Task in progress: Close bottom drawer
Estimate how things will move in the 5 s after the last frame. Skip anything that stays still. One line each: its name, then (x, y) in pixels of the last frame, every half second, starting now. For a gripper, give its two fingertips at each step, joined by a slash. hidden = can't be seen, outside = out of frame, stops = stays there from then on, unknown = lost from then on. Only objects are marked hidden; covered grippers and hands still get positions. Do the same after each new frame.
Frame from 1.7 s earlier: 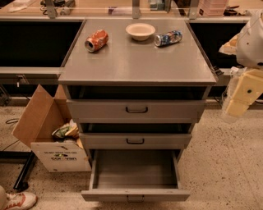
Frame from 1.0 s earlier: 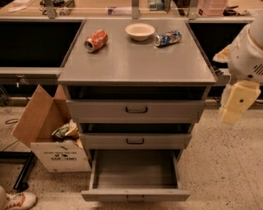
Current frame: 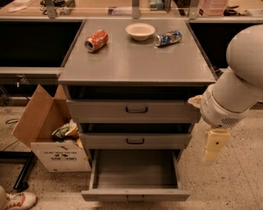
robot gripper with yellow fingers: (188, 101)/(208, 164) (182, 112)/(202, 172) (176, 128)/(197, 184) (171, 146)/(192, 197) (168, 159)/(189, 204) (166, 169)/(186, 207) (164, 179)/(183, 208) (167, 195)/(176, 208) (167, 202)/(171, 208) (166, 207)/(168, 208) (161, 208)/(163, 208)

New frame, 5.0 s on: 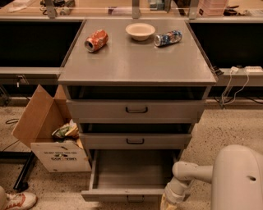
gray drawer with black handle: (135, 176) (135, 176) (135, 176) (135, 176) (135, 175) (135, 172) (135, 170) stops
robot gripper with yellow fingers: (161, 208)/(163, 208) (159, 207)/(161, 208) (158, 205)/(159, 207) (158, 205)/(159, 207) (157, 201)/(162, 208) (155, 194)/(167, 208) (155, 190)/(168, 208) (155, 192)/(163, 208) (155, 194)/(158, 202) (155, 193)/(156, 195) (154, 192)/(155, 194)

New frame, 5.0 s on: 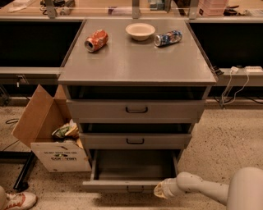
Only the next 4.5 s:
gray drawer with black handle: (135, 169) (135, 169) (135, 169) (134, 162) stops
robot gripper with yellow fingers: (154, 192)/(155, 194) (154, 189)/(155, 199) (154, 187)/(156, 203) (155, 176)/(160, 208) (155, 177)/(158, 207) (152, 183)/(154, 195) (150, 181)/(151, 185) (148, 178)/(148, 180) stops

